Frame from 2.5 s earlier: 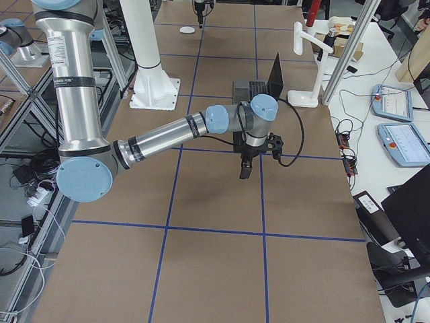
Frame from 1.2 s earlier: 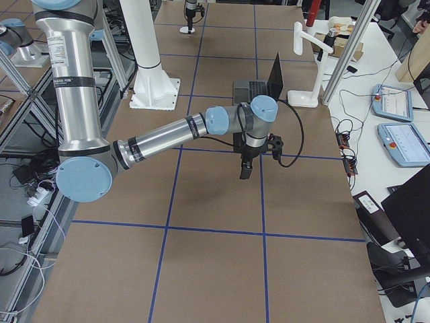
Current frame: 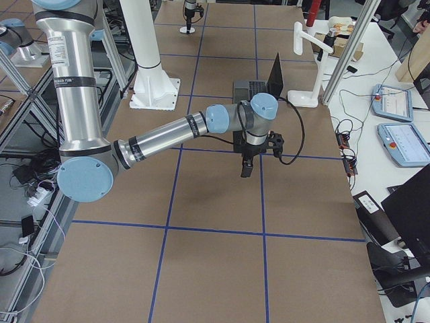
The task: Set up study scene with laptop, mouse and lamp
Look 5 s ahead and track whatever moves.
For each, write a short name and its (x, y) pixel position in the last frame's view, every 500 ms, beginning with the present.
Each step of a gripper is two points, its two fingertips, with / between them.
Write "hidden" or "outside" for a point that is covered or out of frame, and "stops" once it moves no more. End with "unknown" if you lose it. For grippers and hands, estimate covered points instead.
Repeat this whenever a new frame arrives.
white computer mouse: (187, 30) (186, 31) (187, 36) (191, 44) (196, 52) (206, 64) (216, 79) (227, 94) (236, 108) (242, 115) (246, 120)
robot's left gripper: (186, 26)/(186, 30) (185, 28)/(185, 31) (184, 31)/(184, 34) (188, 41)/(188, 44) (197, 51)/(197, 54) (206, 61)/(205, 65) (216, 77)/(216, 82) (228, 93)/(228, 99) (238, 104)/(237, 111) (245, 112)/(243, 119) (248, 116)/(246, 123)
robot's right gripper: (244, 157)/(244, 176) (245, 157)/(245, 175) (245, 158)/(244, 177) (244, 161)/(244, 179) (245, 164)/(244, 183) (246, 169)/(246, 187) stops

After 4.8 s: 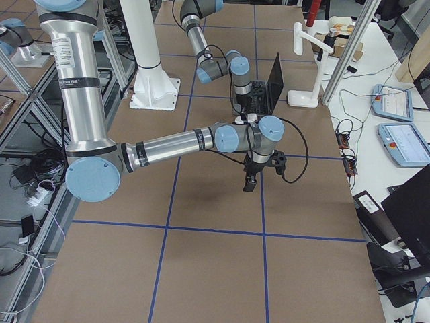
robot's left gripper: (247, 115)/(245, 122) (247, 117)/(246, 124) (248, 118)/(248, 125) (249, 116)/(249, 125) (250, 115)/(250, 125) (255, 102)/(254, 112) (260, 75)/(258, 83) (264, 41)/(260, 47) (262, 13)/(257, 19) outside/(253, 4) outside/(251, 1)
robot's right gripper: (246, 171)/(246, 190) (246, 173)/(245, 191) (245, 173)/(245, 192) (246, 175)/(246, 194) (247, 177)/(247, 195) (248, 175)/(248, 194) (250, 174)/(251, 192) (254, 169)/(255, 187) (253, 166)/(254, 184) (248, 172)/(249, 190) (243, 176)/(245, 195)

